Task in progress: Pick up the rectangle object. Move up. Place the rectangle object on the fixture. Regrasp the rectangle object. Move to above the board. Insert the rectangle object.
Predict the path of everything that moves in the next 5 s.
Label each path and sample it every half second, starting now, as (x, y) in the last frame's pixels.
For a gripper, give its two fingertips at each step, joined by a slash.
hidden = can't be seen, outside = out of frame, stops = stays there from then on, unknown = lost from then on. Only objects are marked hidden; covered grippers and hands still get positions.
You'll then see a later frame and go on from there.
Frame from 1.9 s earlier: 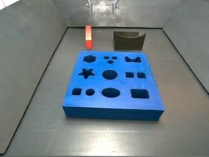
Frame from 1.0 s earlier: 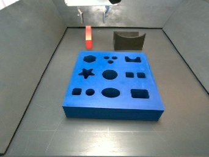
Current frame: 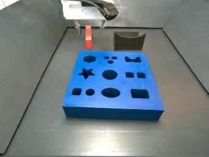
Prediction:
red rectangular block: (88, 37) (88, 37) (87, 37) (87, 37) (86, 37) (86, 33) (85, 23) (85, 15) (83, 2) (88, 1) (94, 1)
gripper: (100, 35)/(82, 35) (98, 40)/(80, 40) (92, 43)/(84, 43) (92, 43)/(84, 43) (91, 42)/(83, 42) (91, 39)/(83, 39) (90, 29)/(82, 29) (90, 21)/(82, 21) (89, 7)/(80, 7) (91, 0)/(81, 0) outside

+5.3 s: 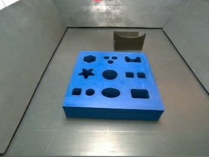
red rectangular block: (98, 0) (107, 1) (117, 1) (125, 4) (132, 7) (131, 12) (131, 23) (131, 31) stops
gripper: outside outside (124, 5)/(114, 6) (134, 6)/(123, 7) (140, 6)/(129, 6) (139, 12)/(128, 12) (136, 29)/(127, 28) (142, 32)/(121, 31) (146, 15)/(123, 14) outside outside

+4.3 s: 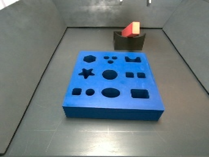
gripper: (148, 5)/(124, 4) outside outside outside outside outside outside outside (146, 6)/(123, 5) (143, 23)/(122, 23) (141, 35)/(121, 35)

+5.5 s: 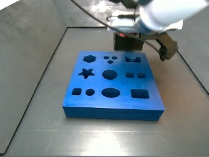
red rectangular block: (129, 29) (127, 16) (124, 2) hidden hidden hidden (108, 1) (106, 2) (105, 3) (114, 5) (130, 17)
gripper: (135, 35)/(126, 35) (133, 21)/(123, 21) (132, 2)/(121, 2) outside outside outside outside outside outside outside outside

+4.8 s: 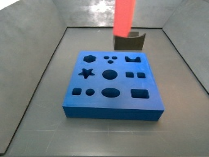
red rectangular block: (125, 10) (139, 29) (148, 44) (150, 44) (157, 49) (159, 49) (162, 50) (160, 51) (154, 54) (153, 56) (149, 59)
gripper: outside (156, 3)/(129, 1) (160, 38)/(136, 33) (160, 42)/(138, 36) (163, 49)/(144, 41) (163, 51)/(146, 42) (166, 47)/(151, 39) (159, 51)/(149, 42) (152, 53)/(144, 43) (148, 55)/(143, 45) (145, 59)/(141, 49)

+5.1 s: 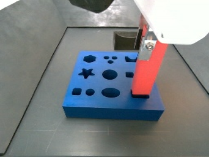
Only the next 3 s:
red rectangular block: (149, 60) (149, 65) (150, 65) (146, 65) (144, 66) (143, 71) (139, 83)
gripper: (144, 60)/(140, 50) (145, 64)/(141, 54) (146, 64)/(142, 54) (139, 66)/(136, 56) (137, 66)/(135, 56) (135, 74)/(133, 62) (134, 86)/(132, 73)

